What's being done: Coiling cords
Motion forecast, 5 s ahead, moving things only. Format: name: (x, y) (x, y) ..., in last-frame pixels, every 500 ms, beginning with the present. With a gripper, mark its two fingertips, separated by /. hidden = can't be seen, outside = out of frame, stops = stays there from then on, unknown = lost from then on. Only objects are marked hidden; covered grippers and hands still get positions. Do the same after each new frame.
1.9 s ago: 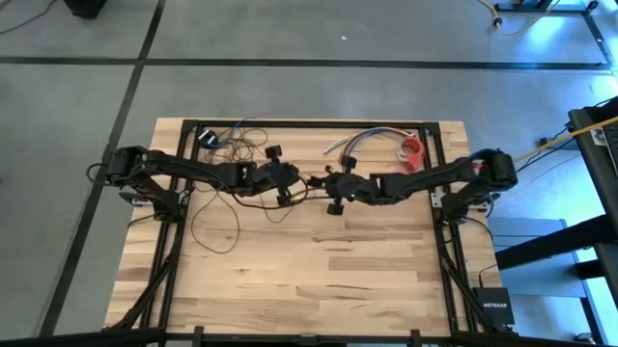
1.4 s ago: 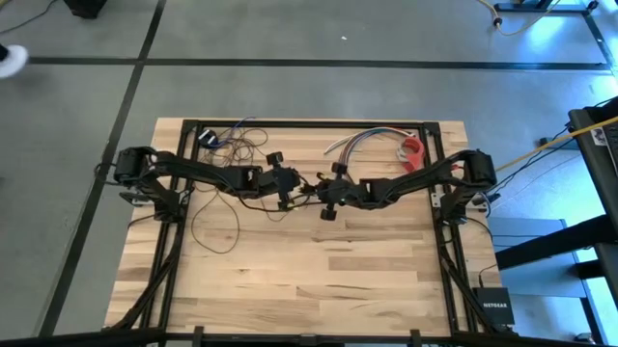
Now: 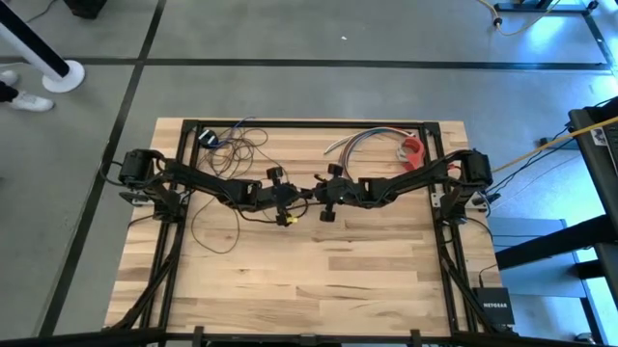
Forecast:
robot's left gripper: (296, 192)/(296, 192) (297, 196)/(297, 197) (297, 198)/(297, 199) (297, 198)/(297, 199) (293, 193)/(294, 202) (279, 205)/(279, 215) (276, 214)/(276, 223) (243, 175)/(246, 183) (229, 153)/(236, 159) (271, 188)/(274, 196) (251, 180)/(255, 188)

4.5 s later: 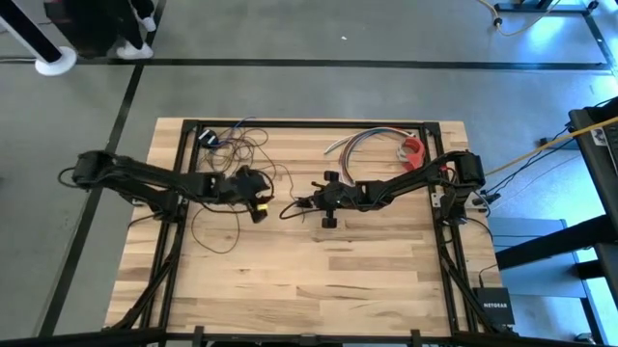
robot's left gripper: (271, 188)/(274, 196) (251, 180)/(255, 188) (279, 185)/(282, 194) (290, 199)/(292, 208) (293, 204)/(294, 206) (293, 205)/(293, 205) (294, 213)/(294, 213) (305, 223)/(305, 223) stops
robot's right gripper: (312, 199)/(312, 199) (312, 199)/(312, 199) (312, 199)/(312, 199) (308, 198)/(308, 197) (307, 199)/(307, 198) (306, 198)/(306, 197) (328, 206)/(329, 195) (330, 213)/(332, 201) (329, 218)/(331, 206) (325, 219)/(326, 207) (321, 221)/(321, 215)

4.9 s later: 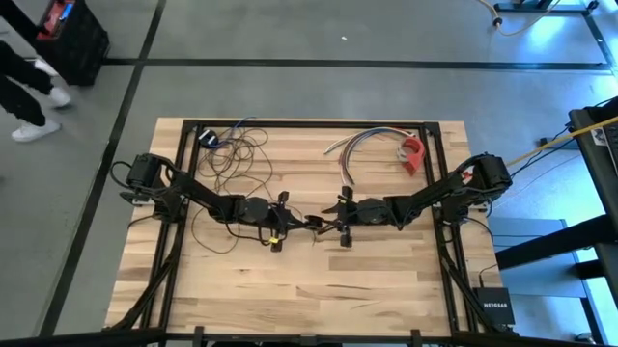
robot's left gripper: (306, 227)/(306, 227) (306, 226)/(306, 227) (295, 215)/(295, 216) (288, 198)/(289, 208) (280, 198)/(281, 204) (283, 192)/(283, 192) (291, 192)/(291, 193) (296, 195)/(296, 195) (307, 201)/(307, 202) (305, 202)/(305, 202) (297, 196)/(297, 197)
robot's right gripper: (321, 222)/(321, 213) (321, 217)/(321, 217) (323, 215)/(323, 215) (323, 215)/(323, 215) (324, 215)/(324, 214) (324, 210)/(324, 210) (319, 193)/(319, 193) (309, 182)/(309, 182) stops

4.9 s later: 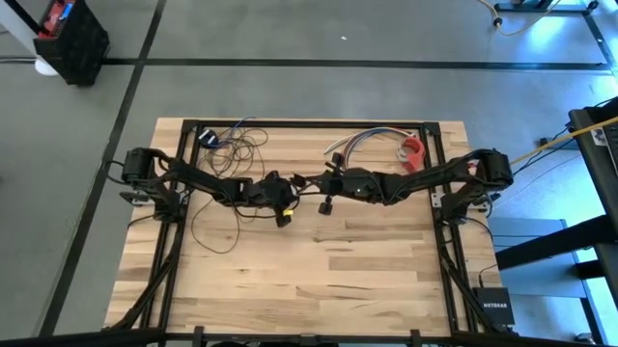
robot's left gripper: (297, 198)/(297, 199) (298, 195)/(298, 195) (291, 195)/(292, 201) (299, 194)/(299, 195) (291, 190)/(291, 190) (283, 183)/(283, 183) (273, 175)/(273, 175) (284, 183)/(284, 184) (300, 189)/(300, 189) (306, 198)/(306, 198) (307, 201)/(307, 201)
robot's right gripper: (307, 179)/(307, 179) (307, 178)/(307, 178) (307, 179)/(307, 179) (306, 175)/(306, 175) (304, 179)/(304, 179) (306, 191)/(306, 191) (314, 190)/(314, 190) (309, 181)/(309, 181) (299, 178)/(299, 177) (293, 171)/(294, 170) (292, 170)/(292, 170)

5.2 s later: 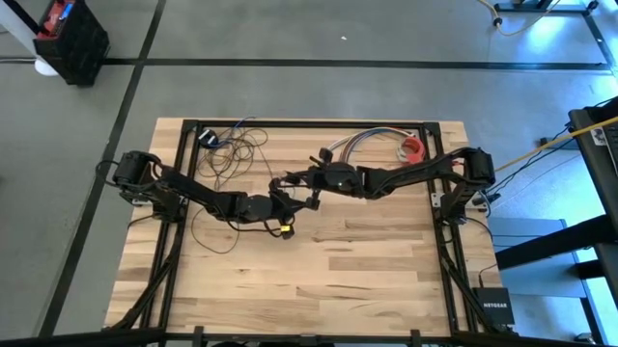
robot's left gripper: (306, 203)/(307, 204) (301, 202)/(304, 212) (295, 199)/(297, 208) (289, 196)/(291, 206) (288, 197)/(291, 207) (278, 196)/(281, 205) (268, 187)/(270, 197) (267, 185)/(270, 194) (270, 177)/(273, 185) (270, 178)/(274, 186) (276, 183)/(279, 192)
robot's right gripper: (296, 174)/(296, 174) (299, 185)/(300, 185) stops

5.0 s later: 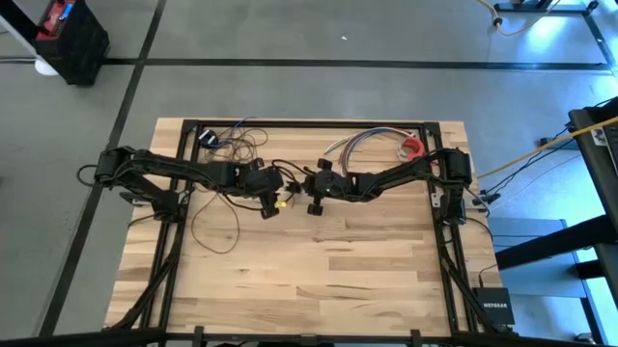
robot's left gripper: (276, 183)/(279, 192) (266, 177)/(272, 196) (252, 159)/(254, 181) (274, 170)/(277, 193) (275, 179)/(278, 200) (269, 181)/(272, 201) (279, 181)/(283, 201) (285, 177)/(290, 196) (295, 188)/(296, 207) (295, 189)/(296, 209) (292, 185)/(294, 202)

